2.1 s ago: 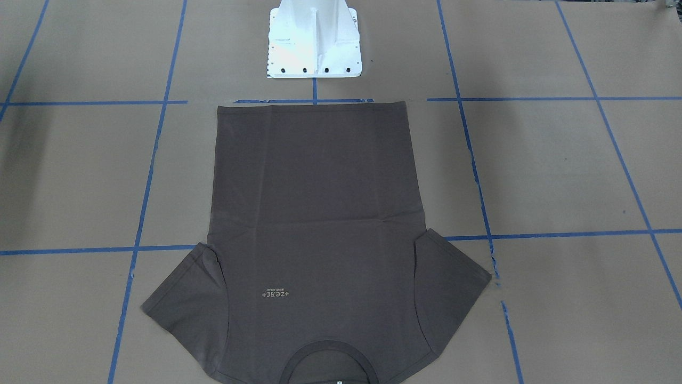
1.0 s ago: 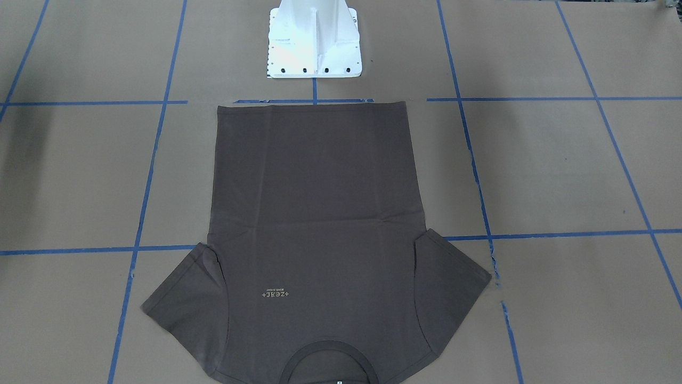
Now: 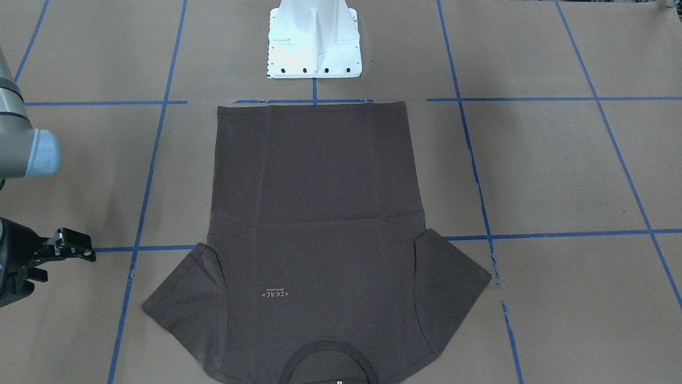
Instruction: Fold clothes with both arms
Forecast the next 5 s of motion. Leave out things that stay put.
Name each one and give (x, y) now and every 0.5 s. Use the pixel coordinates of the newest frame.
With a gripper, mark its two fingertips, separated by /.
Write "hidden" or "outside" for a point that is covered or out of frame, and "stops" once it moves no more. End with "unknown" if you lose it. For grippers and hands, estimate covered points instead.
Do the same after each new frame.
robot's right gripper: (89, 254)/(44, 273) (155, 292)/(114, 296) (167, 305)/(129, 303) (161, 308)/(137, 305) (171, 312)/(157, 311) (173, 309)/(173, 309) (166, 310)/(165, 310) (163, 314)/(143, 311) (158, 315)/(138, 311) (156, 315)/(135, 311) (148, 313)/(143, 312)

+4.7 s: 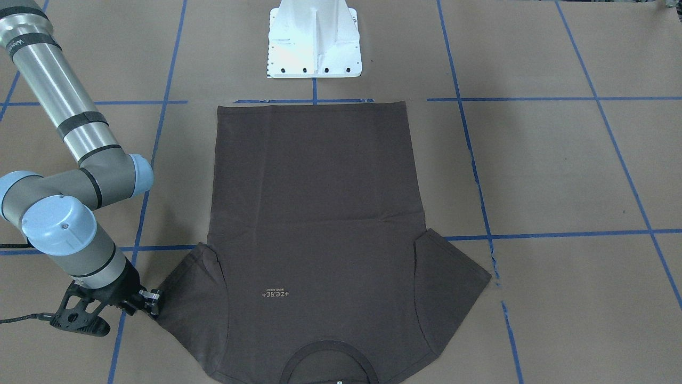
robot's left gripper: outside outside outside outside outside outside outside outside outside/(670, 113) (621, 155)/(583, 140) (542, 206)/(504, 202)
robot's right gripper: (155, 314)/(136, 311) (146, 313)/(146, 313) (166, 313)/(165, 313) (215, 294)/(214, 294) (233, 302)/(233, 301) (235, 307)/(234, 307) (236, 312)/(235, 311) (241, 312)/(240, 312) (261, 305)/(239, 301) (220, 253)/(180, 248) (126, 198)/(91, 196)

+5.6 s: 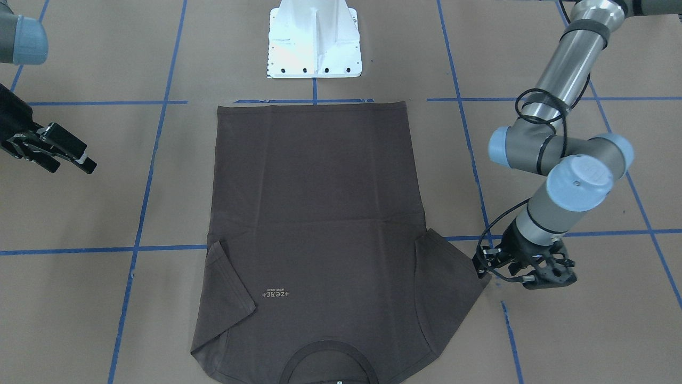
robot's left gripper: (512, 271)/(480, 273) (496, 276)/(476, 278) (483, 280)/(479, 280) (479, 281)/(479, 281) (492, 280)/(476, 282) (494, 278)/(479, 281) (496, 277)/(481, 280) (495, 277)/(481, 279) (493, 277)/(481, 279) (485, 276)/(484, 276) (459, 274)/(458, 274)

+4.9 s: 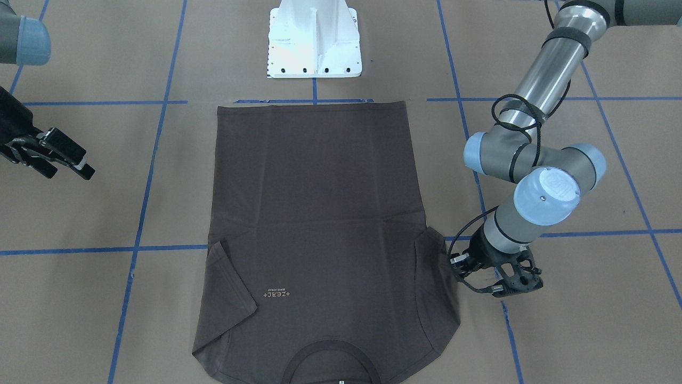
robot's left gripper: (464, 273)/(463, 273) (433, 277)/(432, 278) (416, 281)/(415, 281) (408, 286)/(407, 286) (405, 283)/(396, 286) (399, 249)/(378, 254) (402, 215)/(383, 218) (408, 213)/(389, 217) stops
robot's right gripper: (92, 177)/(56, 175) (91, 177)/(56, 175) (90, 178)/(55, 176) (90, 178)/(55, 176) (93, 177)/(58, 175) (146, 164)/(113, 159) (217, 136)/(191, 129) (230, 124)/(209, 117) (231, 120)/(211, 113) (230, 116)/(212, 109) (228, 113)/(217, 109)

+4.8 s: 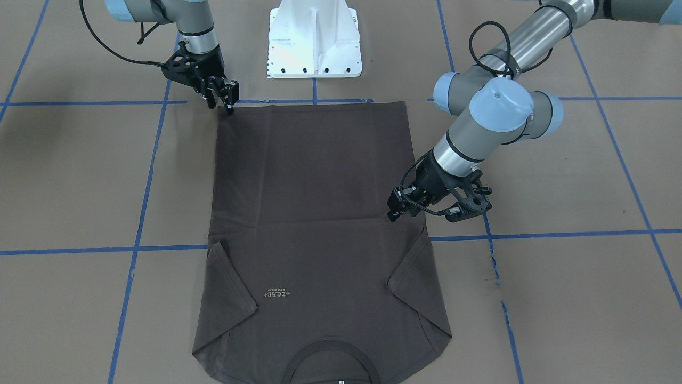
dark brown T-shirt: (320, 253) (320, 253) (320, 253) (320, 253) (320, 253) (320, 253) (320, 253) (320, 253) (320, 252) (319, 238) (318, 226)
robot's left gripper: (411, 215)/(392, 220) (411, 215)/(392, 220) (408, 192)/(387, 197) (417, 136)/(400, 140) (418, 121)/(403, 127) (412, 112)/(398, 117) (408, 109)/(397, 113) (407, 106)/(397, 110) (402, 104)/(399, 105) (398, 100)/(398, 100) (391, 65)/(391, 65)
robot's right gripper: (228, 114)/(216, 109) (223, 111)/(223, 111) (228, 104)/(227, 104) (228, 102)/(228, 102) (228, 103)/(227, 102) (228, 103)/(227, 103) (228, 103)/(228, 102) (229, 102)/(228, 102) (229, 102)/(228, 102) (229, 100)/(229, 100) (225, 70)/(224, 70)

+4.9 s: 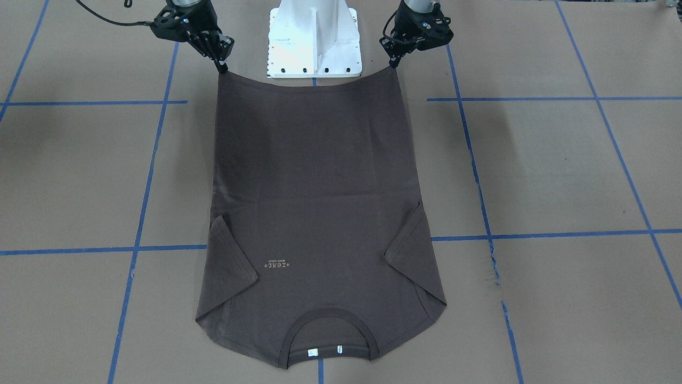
dark brown T-shirt: (318, 226) (318, 227) (318, 228) (319, 242) (321, 255) (322, 264) stops
robot's left gripper: (392, 69)/(391, 69) (388, 55)/(387, 55) (395, 110)/(394, 110) (429, 200)/(428, 200) (454, 255)/(454, 255) (457, 274)/(457, 274) (453, 284)/(452, 284) (456, 283)/(440, 287) (454, 269)/(436, 272) stops
robot's right gripper: (225, 75)/(224, 75) (221, 68)/(220, 68) (223, 126)/(223, 126) (207, 210)/(207, 210) (194, 270)/(193, 270) (202, 296)/(201, 295) (202, 302)/(202, 301) (214, 302)/(200, 295) (217, 247)/(200, 239) (226, 220)/(207, 210) (226, 216)/(208, 207)

